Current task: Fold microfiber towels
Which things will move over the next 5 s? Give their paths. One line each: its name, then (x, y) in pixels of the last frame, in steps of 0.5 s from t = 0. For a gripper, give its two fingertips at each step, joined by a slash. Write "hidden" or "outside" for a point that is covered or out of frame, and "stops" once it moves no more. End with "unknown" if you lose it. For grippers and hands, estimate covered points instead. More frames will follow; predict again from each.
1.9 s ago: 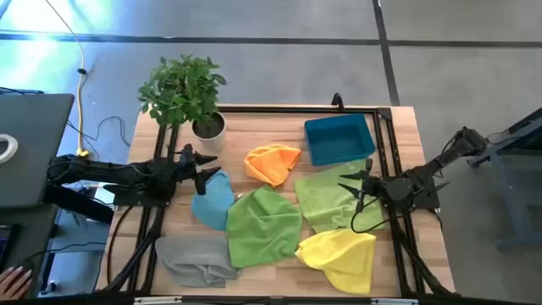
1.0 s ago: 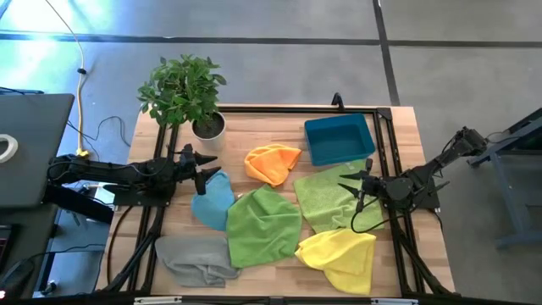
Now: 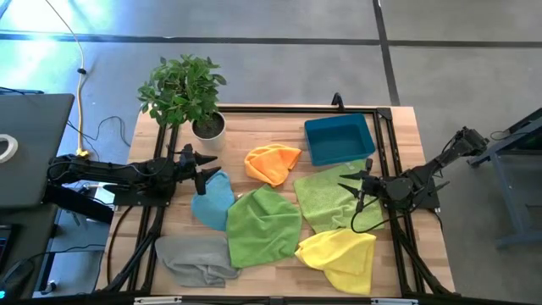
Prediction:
robot's left gripper: (217, 158)/(221, 167) (217, 158)/(221, 167) (217, 158)/(221, 167) (220, 166)/(222, 174) (221, 168)/(222, 176) (220, 163)/(222, 173) (220, 167)/(222, 176) (222, 169)/(221, 178) (223, 167)/(221, 178) (237, 181)/(235, 192) (248, 202)/(245, 214)

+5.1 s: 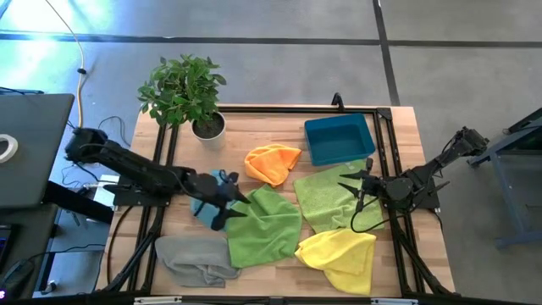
dark green towel: (263, 227) (263, 227) (263, 227) (263, 227) (263, 227) (265, 226) (269, 225) (273, 224) stops
robot's left gripper: (252, 205)/(249, 217) (255, 204)/(254, 215) (250, 202)/(249, 213) (249, 200)/(249, 211) (249, 202)/(249, 213) (257, 203)/(257, 214) (271, 198)/(271, 208) stops
robot's right gripper: (337, 183)/(339, 176) (337, 182)/(339, 176) (337, 182)/(339, 176) (337, 184)/(338, 177) (337, 184)/(338, 178) (342, 175)/(343, 169) (342, 171)/(342, 167) (326, 172)/(327, 168) (298, 180)/(301, 175) (285, 188)/(287, 182) (284, 187)/(287, 180)

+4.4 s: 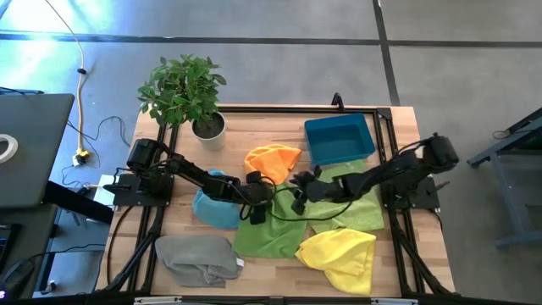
robot's left gripper: (270, 194)/(271, 205) (269, 196)/(270, 207) (269, 196)/(270, 207) (269, 196)/(270, 207) (267, 196)/(268, 206) (256, 187)/(258, 197) (251, 190)/(254, 200) (249, 193)/(251, 204) stops
robot's right gripper: (286, 187)/(289, 182) (284, 188)/(287, 182) (283, 188)/(287, 181) (281, 188)/(284, 183) (283, 185)/(283, 185) (294, 184)/(294, 184) (297, 184)/(298, 182) (302, 202)/(304, 196) (315, 219)/(317, 214) (314, 218)/(317, 212) (332, 214)/(336, 209)

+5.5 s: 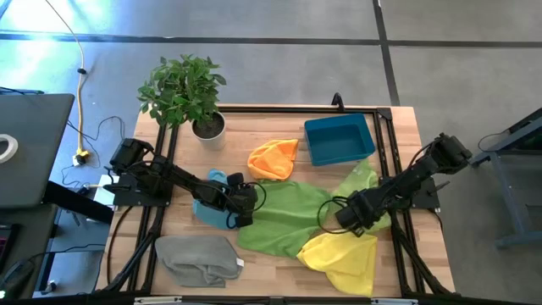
yellow towel: (343, 260) (343, 260) (343, 260) (357, 263) (373, 263) stops
robot's left gripper: (247, 196)/(249, 206) (248, 195)/(250, 206) (248, 195)/(250, 205) (248, 195)/(250, 205) (248, 194)/(250, 205) (251, 199)/(252, 210) (250, 213)/(250, 224) (250, 210)/(251, 221) (251, 204)/(252, 215) (252, 202)/(252, 212) (252, 199)/(253, 209)
robot's right gripper: (373, 221)/(378, 216) (334, 215)/(340, 211) (310, 254)/(314, 248) (336, 267)/(340, 262) (364, 263)/(369, 258) (331, 239)/(336, 233) (320, 197)/(326, 193) (323, 182)/(330, 177) (316, 189)/(322, 185) (316, 195)/(322, 190) (319, 194)/(320, 193)

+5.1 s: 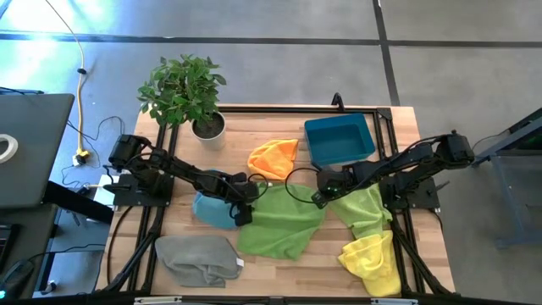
dark green towel: (280, 220) (280, 220) (278, 223) (275, 225) (274, 227) (274, 230) (274, 232) (274, 236) (274, 236) (273, 240) (276, 241)
robot's left gripper: (252, 199)/(253, 209) (254, 198)/(255, 208) (280, 191)/(279, 203) (286, 192)/(284, 205) (286, 201)/(282, 214) (286, 206)/(281, 219) (279, 224)/(270, 235) (270, 233)/(261, 242) (258, 237)/(250, 246) (273, 240)/(265, 251) (285, 217)/(280, 230)
robot's right gripper: (319, 193)/(320, 192) (314, 193)/(314, 193) (304, 200)/(304, 200) (295, 203)/(295, 203) (290, 214)/(290, 214) (286, 220)/(286, 220) (283, 216)/(283, 216) (287, 218)/(287, 218) (285, 209)/(285, 209) (282, 230)/(282, 230) (301, 234)/(301, 234)

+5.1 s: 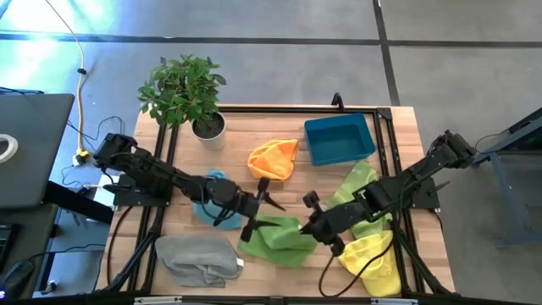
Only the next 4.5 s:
dark green towel: (277, 241) (275, 240) (273, 240) (273, 238) (274, 236) (274, 235) (277, 227) (279, 219) (278, 211) (279, 210)
robot's left gripper: (287, 211)/(282, 224) (286, 208)/(280, 221) (282, 218)/(273, 229) (269, 238)/(258, 247) (269, 231)/(261, 241) (272, 213)/(269, 225) (262, 199)/(262, 211) (262, 203)/(264, 215) (267, 191)/(272, 202) (270, 191)/(275, 202)
robot's right gripper: (299, 230)/(299, 230) (291, 217)/(291, 217) (283, 213)/(283, 213) (287, 210)/(287, 210) (286, 198)/(286, 198) (285, 195)/(285, 195) (287, 185)/(287, 185) (290, 169)/(290, 169) (289, 164)/(289, 164) (289, 162)/(289, 162)

